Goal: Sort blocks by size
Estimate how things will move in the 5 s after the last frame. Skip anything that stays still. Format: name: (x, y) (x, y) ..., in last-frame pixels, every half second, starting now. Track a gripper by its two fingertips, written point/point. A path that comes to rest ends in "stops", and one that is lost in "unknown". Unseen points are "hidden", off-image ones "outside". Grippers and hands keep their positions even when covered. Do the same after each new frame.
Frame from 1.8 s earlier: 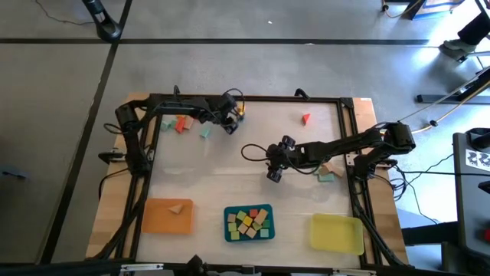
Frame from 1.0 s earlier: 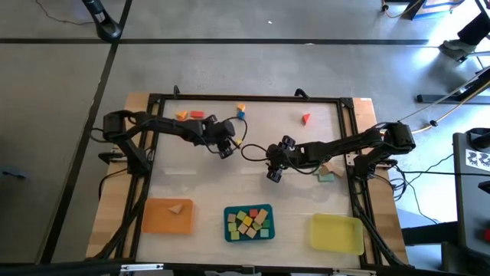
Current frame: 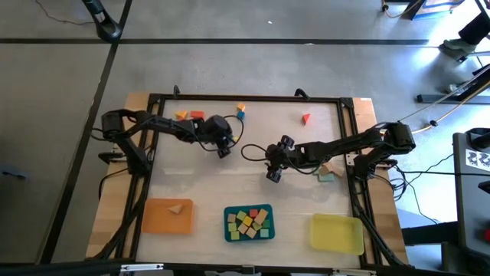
blue cube: hidden (236, 170) (236, 205) (238, 217) stops
robot's left gripper: (229, 136)/(231, 141) (236, 169)/(236, 175) (236, 208)/(234, 215) (239, 214)/(236, 222) (234, 190)/(232, 199) (233, 135)/(236, 142) (236, 119)/(241, 124) (242, 112)/(247, 116) (240, 113)/(245, 118) (239, 112)/(244, 117) (236, 116)/(241, 121)

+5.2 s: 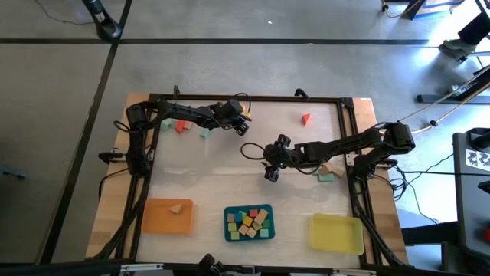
blue cube: hidden hidden hidden hidden hidden hidden hidden (244, 223) (247, 231) stops
robot's left gripper: (236, 116)/(241, 121) (239, 117)/(243, 122) (238, 119)/(244, 126) (239, 124)/(244, 130) (242, 131)/(244, 135) (240, 170)/(240, 177) (242, 212)/(240, 219) (246, 215)/(241, 225) (221, 182)/(221, 193) (199, 138)/(206, 147) (195, 125)/(203, 130)

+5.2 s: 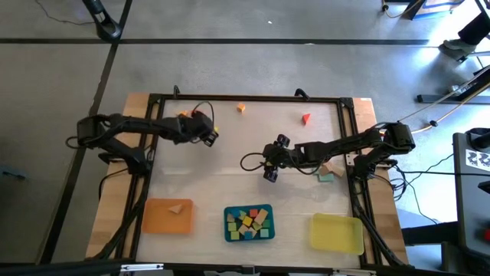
mint green rectangular block: hidden hidden hidden (215, 144) (224, 160) (229, 173) (230, 174) (237, 177) (258, 186) hidden hidden
robot's left gripper: (199, 125)/(207, 130) (199, 129)/(207, 134) (203, 133)/(207, 136) (215, 138)/(218, 142) (223, 162)/(223, 168) (230, 173)/(230, 180) (231, 173)/(230, 180) (231, 174)/(230, 180) (227, 174)/(225, 187) stops
robot's right gripper: (261, 162)/(265, 150) (261, 162)/(266, 150) (260, 161)/(265, 149) (258, 162)/(262, 150) (238, 170)/(239, 157) (227, 177)/(227, 163) (227, 179)/(226, 171) (234, 180)/(234, 172) (249, 186)/(247, 178) (298, 219)/(298, 212) (333, 231)/(337, 226)

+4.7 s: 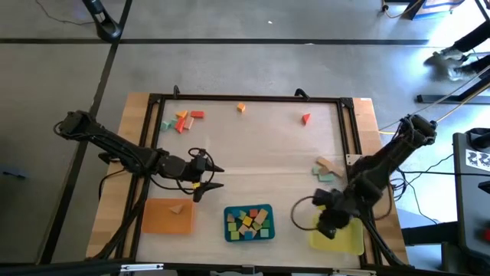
wooden triangular block: (324, 169) (324, 169) hidden hidden hidden hidden hidden hidden hidden (233, 176) (207, 187)
robot's left gripper: (224, 172)/(224, 185) (223, 173)/(223, 185) (222, 173)/(222, 185) (222, 173)/(222, 185) (222, 173)/(222, 185) (221, 173)/(222, 185) (221, 173)/(221, 185) (221, 173)/(222, 185) (223, 176)/(222, 189) (220, 173)/(220, 186) (201, 140)/(204, 153)
robot's right gripper: (317, 224)/(319, 219) (331, 231)/(338, 224) (315, 212)/(325, 204) (316, 178)/(326, 169) (320, 177)/(323, 164) (327, 174)/(325, 161) (327, 173)/(325, 163) (329, 169)/(328, 163) (264, 169)/(264, 162) (234, 181)/(233, 174) (208, 192)/(207, 184)

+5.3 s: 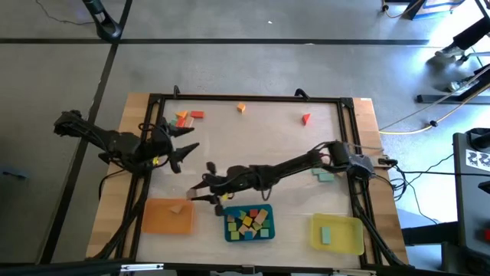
wooden triangular block: (191, 194) (183, 207) (180, 220) stops
robot's left gripper: (194, 129)/(199, 143) (195, 127)/(200, 140) (195, 127)/(200, 140) (195, 135)/(200, 147) (198, 147)/(202, 159) stops
robot's right gripper: (193, 198)/(192, 191) (184, 207)/(183, 198) (189, 211)/(187, 197) (240, 189)/(238, 176) (286, 176)/(287, 164) (315, 168)/(318, 157) (316, 174)/(317, 164) (317, 175)/(318, 167) (314, 174)/(315, 168) (307, 177)/(309, 171) (319, 205)/(321, 199)

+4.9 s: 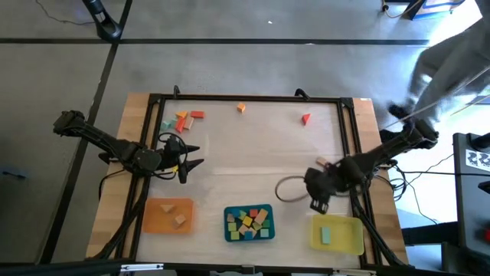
robot's right gripper: (315, 197)/(317, 191) (326, 219)/(329, 214) (327, 223)/(331, 217) (327, 223)/(336, 211) (322, 201)/(327, 187) (317, 189)/(319, 175) (323, 183)/(323, 170) (328, 185)/(327, 173) (327, 181)/(327, 175) (318, 186)/(319, 180) (329, 222)/(332, 215)

